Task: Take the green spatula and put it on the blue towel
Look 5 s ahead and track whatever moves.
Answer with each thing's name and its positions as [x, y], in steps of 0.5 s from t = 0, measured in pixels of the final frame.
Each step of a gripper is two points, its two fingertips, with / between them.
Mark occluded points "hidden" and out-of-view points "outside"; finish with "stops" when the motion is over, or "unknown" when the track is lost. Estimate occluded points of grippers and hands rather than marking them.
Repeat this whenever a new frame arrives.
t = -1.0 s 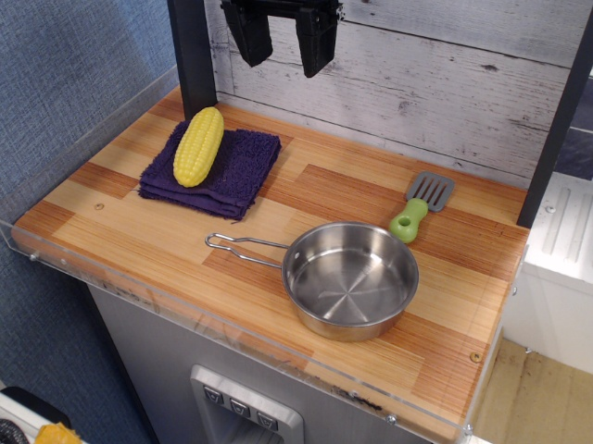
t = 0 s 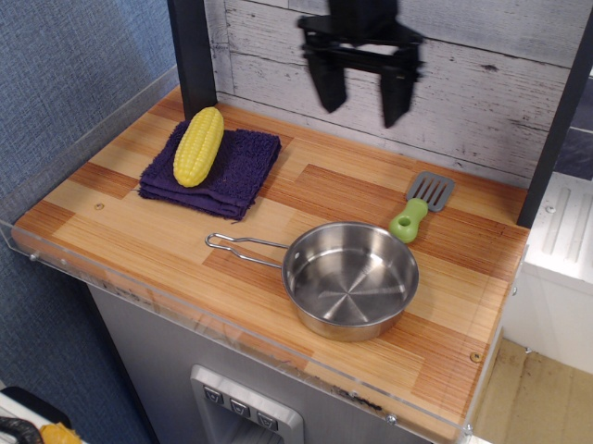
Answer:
green-handled grey spatula: [423, 205] [423, 205] [423, 205] [418, 204] [410, 201] [402, 174] [372, 98] [282, 107] [185, 127] [169, 160] [158, 184]
black robot gripper: [333, 110]/[391, 126] [381, 161]/[447, 178] [370, 210]/[435, 227] [364, 223]/[423, 240] [361, 237]/[409, 253] [365, 214]/[403, 225] [333, 138]/[369, 145] [229, 146]/[262, 154] [126, 173]/[155, 181] [110, 202]/[139, 212] [97, 220]/[125, 232]

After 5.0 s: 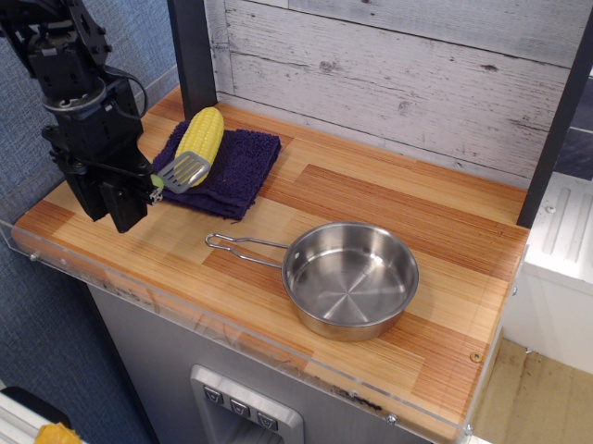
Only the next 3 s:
green-handled grey spatula: [158, 184] [151, 189] [128, 193] [106, 189] [134, 199] [137, 202] [140, 204]
yellow toy corn cob: [198, 146] [200, 146] [202, 147] [200, 147] [206, 147] stops
black robot gripper: [97, 220]/[125, 232] [90, 222]/[118, 236] [67, 227]/[95, 239] [45, 225]/[74, 236] [78, 237]/[105, 246] [66, 201]/[103, 213] [54, 166]/[102, 179]

